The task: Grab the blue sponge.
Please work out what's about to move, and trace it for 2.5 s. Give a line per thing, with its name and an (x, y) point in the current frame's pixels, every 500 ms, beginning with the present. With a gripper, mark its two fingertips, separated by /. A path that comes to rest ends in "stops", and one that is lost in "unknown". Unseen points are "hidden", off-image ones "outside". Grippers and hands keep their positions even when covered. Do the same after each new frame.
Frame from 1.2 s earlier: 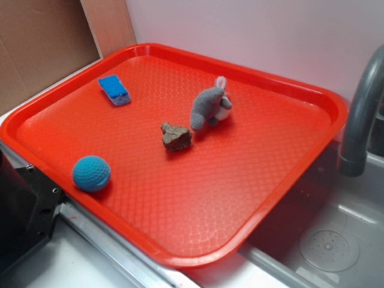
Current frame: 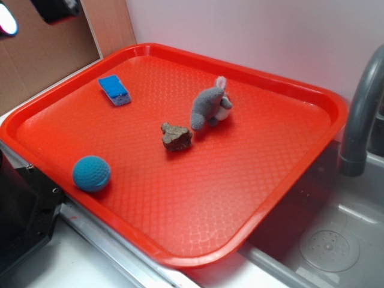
blue sponge: (115, 91) (115, 91) (115, 91) (115, 91) (112, 88) (105, 80)
robot's right gripper: (21, 38)/(71, 22) (61, 64)/(108, 48) (94, 88)/(134, 72) (101, 105)/(137, 92) (106, 102)/(131, 92) (102, 93)/(130, 92)

